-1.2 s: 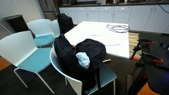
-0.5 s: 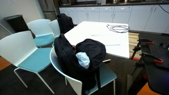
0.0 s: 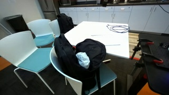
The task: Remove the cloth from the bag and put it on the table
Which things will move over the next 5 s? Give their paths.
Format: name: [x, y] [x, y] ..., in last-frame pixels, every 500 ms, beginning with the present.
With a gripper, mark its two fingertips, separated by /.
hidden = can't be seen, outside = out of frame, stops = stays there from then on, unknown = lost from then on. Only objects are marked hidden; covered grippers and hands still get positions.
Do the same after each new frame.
light blue cloth: [83, 60] [83, 60] [83, 60] [83, 60] [83, 60] [83, 60] [83, 60] [83, 59] [82, 48] [88, 30] [93, 15]
gripper: [101, 5]/[104, 6] [98, 14]/[100, 17] [93, 22]/[96, 25] [84, 40]/[88, 44] [80, 51]/[85, 56] [78, 56]/[81, 61] [76, 59]/[77, 60] [78, 55]/[78, 56] [80, 32]/[80, 33] [82, 7]/[82, 7] outside

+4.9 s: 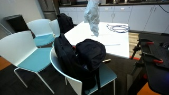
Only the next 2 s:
light blue cloth: [92, 16] [94, 14] [84, 18] [82, 25] [82, 33]
gripper: outside outside outside [78, 17]/[78, 17] [81, 31]/[80, 32]

